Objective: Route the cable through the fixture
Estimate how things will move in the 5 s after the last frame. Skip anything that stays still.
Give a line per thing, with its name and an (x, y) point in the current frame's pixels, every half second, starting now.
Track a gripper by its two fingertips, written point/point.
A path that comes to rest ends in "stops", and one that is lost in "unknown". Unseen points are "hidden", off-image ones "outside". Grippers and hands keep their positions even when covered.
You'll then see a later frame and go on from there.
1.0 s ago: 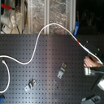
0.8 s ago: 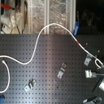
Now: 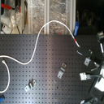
white cable with red band: (36, 43) (36, 43) (36, 43) (36, 42) (37, 42) (37, 41) stops
robot's right gripper: (94, 65)/(94, 64) (87, 69)/(88, 68) (90, 66)/(91, 65) (93, 64)/(94, 63) (91, 61)/(92, 61) (85, 54)/(86, 54) (81, 51)/(82, 51) (82, 52)/(83, 52) (82, 52)/(83, 52) (82, 52)/(83, 52) (86, 51)/(87, 51)

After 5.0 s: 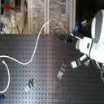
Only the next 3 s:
robot's right gripper: (86, 51)/(87, 51) (86, 51)/(87, 52) (83, 54)/(83, 54) (82, 53)/(83, 53) (84, 51)/(85, 52) (83, 50)/(84, 50) (81, 49)/(82, 50)

